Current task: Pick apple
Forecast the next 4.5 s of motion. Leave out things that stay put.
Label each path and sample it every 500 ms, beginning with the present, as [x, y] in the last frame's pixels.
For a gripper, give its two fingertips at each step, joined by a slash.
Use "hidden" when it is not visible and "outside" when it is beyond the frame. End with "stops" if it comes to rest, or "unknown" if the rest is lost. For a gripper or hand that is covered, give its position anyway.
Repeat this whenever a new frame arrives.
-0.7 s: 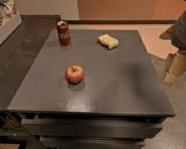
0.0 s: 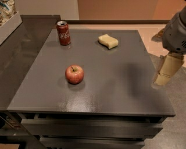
red apple: [75, 74] [75, 74] [75, 74] [75, 74] [75, 74] [75, 74] [75, 74] [75, 71] [74, 63] [74, 56]
robot gripper: [156, 87]/[153, 39] [135, 88]/[134, 42] [115, 88]/[114, 45] [99, 86]/[101, 45] [87, 86]/[91, 47] [78, 88]/[84, 51] [74, 87]/[80, 57] [73, 82]/[78, 61] [72, 74]/[77, 55] [71, 67]/[77, 47]

